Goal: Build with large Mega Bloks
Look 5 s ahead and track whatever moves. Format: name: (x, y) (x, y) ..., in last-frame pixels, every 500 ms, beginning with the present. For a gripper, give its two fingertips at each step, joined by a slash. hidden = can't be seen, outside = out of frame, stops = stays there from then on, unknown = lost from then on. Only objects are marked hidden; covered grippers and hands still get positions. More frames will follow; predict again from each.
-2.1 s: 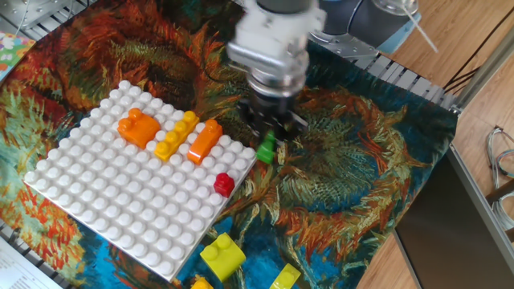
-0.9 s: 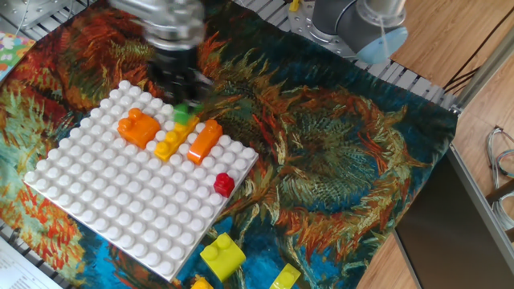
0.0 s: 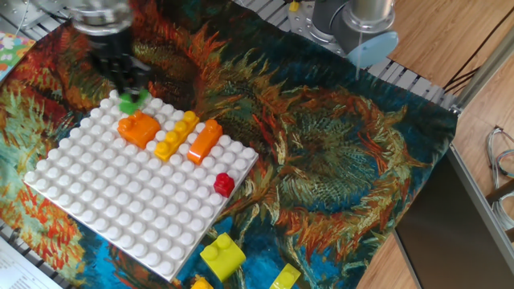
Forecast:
green block: (134, 100) (112, 97) (108, 99) (108, 106) (110, 105) (108, 106) (110, 107) (112, 112) stops
gripper: (130, 98)/(129, 98) (108, 95)/(108, 95) (103, 99)/(103, 99) (103, 105)/(102, 104) (105, 104)/(105, 104) (104, 105)/(103, 105) (105, 105)/(105, 105) (106, 106)/(105, 105) (105, 105)/(105, 105) (104, 106)/(104, 106) (105, 111)/(105, 111)

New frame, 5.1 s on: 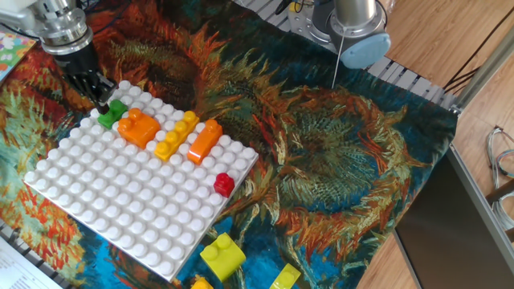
gripper: (106, 112)/(105, 112) (106, 114)/(106, 113) (105, 109)/(104, 109) (105, 108)/(105, 108) (105, 108)/(104, 108) (105, 112)/(104, 112) (104, 105)/(103, 104) (103, 98)/(103, 98) (102, 95)/(101, 94) (112, 99)/(112, 99) (141, 115)/(140, 115)

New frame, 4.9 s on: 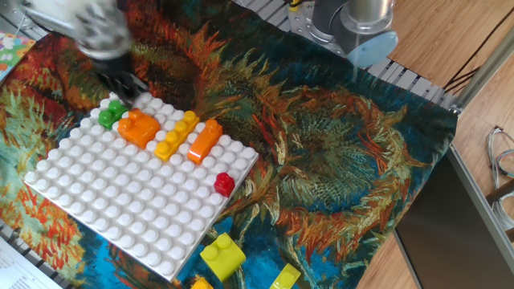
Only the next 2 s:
gripper: (132, 109)/(132, 108) (160, 127)/(159, 126) (167, 132)/(167, 132) (189, 122)/(189, 122) (195, 119)/(194, 118)

